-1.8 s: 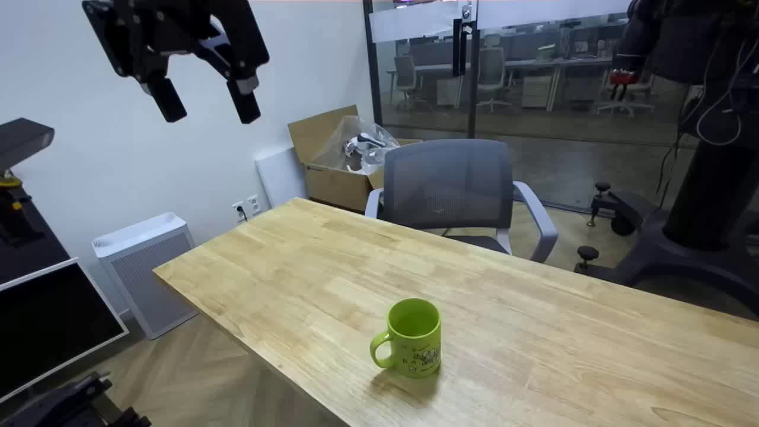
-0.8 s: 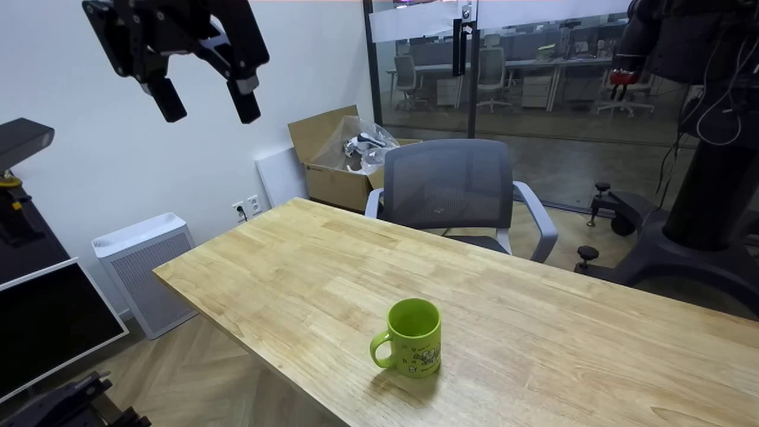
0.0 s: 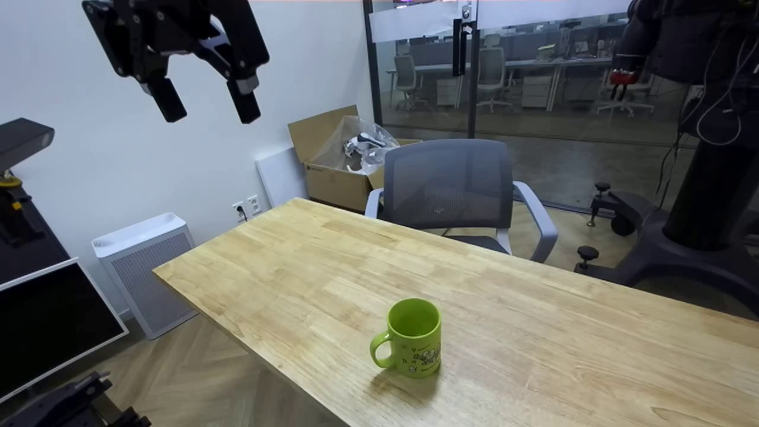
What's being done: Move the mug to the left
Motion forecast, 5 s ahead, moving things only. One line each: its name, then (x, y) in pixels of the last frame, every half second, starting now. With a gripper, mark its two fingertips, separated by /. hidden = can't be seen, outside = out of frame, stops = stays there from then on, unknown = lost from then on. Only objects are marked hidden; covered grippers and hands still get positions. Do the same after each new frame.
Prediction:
gripper: (249, 118)/(180, 117) (249, 118)/(180, 117) (249, 118)/(180, 117) (249, 118)/(180, 117) (249, 118)/(180, 117) (251, 117)/(182, 117) (305, 118)/(239, 118) (372, 175)/(310, 166) (407, 200)/(349, 189) (407, 203)/(349, 192) (394, 204)/(339, 198)

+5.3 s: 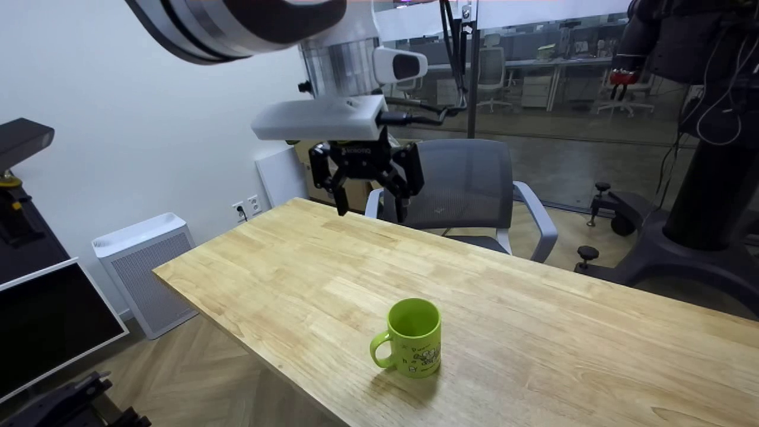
green mug: (410, 339) (410, 339) (410, 339) (410, 339) (410, 339) (410, 339) (410, 339) (409, 344) (420, 339) (442, 307) (433, 286)
gripper: (401, 219)/(347, 213) (413, 270)/(360, 261) (415, 281)/(363, 271) (415, 282)/(362, 272) (409, 305)/(358, 293) (408, 321)/(359, 310) (409, 327)/(364, 317) (396, 339)/(375, 334) (399, 338)/(393, 337) (428, 300)/(422, 299) (422, 274)/(417, 272)

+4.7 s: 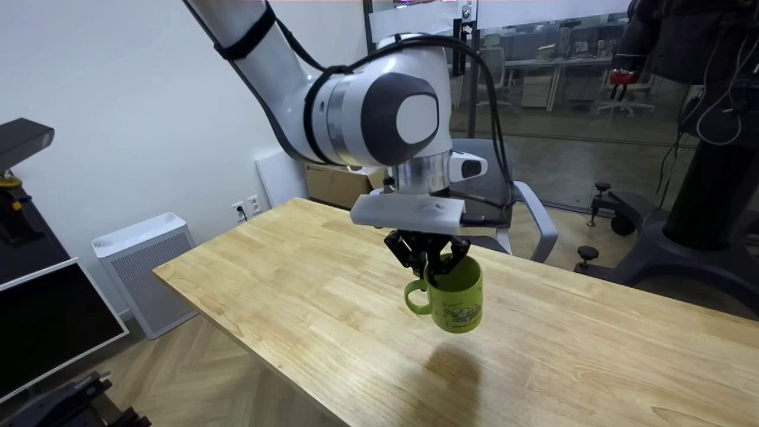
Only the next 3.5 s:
green mug: (449, 294) (426, 283) (404, 276) (395, 281) (394, 284) (397, 285) stops
gripper: (432, 290)/(426, 289) (413, 269)/(408, 268) (389, 270)/(384, 269) (381, 277)/(376, 277) (382, 281)/(377, 280) (401, 277)/(380, 275) (419, 273)/(378, 270) (418, 273)/(378, 270)

